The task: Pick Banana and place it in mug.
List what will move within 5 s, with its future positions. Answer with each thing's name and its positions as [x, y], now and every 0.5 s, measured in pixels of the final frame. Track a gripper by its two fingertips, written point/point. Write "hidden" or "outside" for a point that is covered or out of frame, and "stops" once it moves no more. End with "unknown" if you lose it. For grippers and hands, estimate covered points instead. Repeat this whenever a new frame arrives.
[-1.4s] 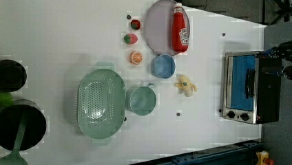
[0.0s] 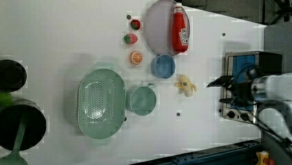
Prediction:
yellow peeled toy banana: [186, 86] [186, 86] [186, 86] [186, 85] [192, 84] [211, 89] [256, 88] [240, 93] [210, 95] [180, 96] [150, 98]
black robot gripper: [207, 86]/[219, 101] [192, 84]/[204, 97] [185, 84]/[196, 95] [180, 84]/[189, 92] [189, 82]/[198, 90] [207, 86]/[218, 95] [253, 83]/[266, 94] [236, 88]/[250, 100] [205, 90]/[219, 102] [175, 92]/[188, 104] [144, 94]/[156, 106]

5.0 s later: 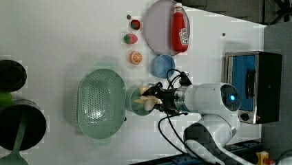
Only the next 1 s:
black robot gripper: [141, 94]/[153, 107] [155, 88]/[167, 106] [201, 79]/[213, 102]

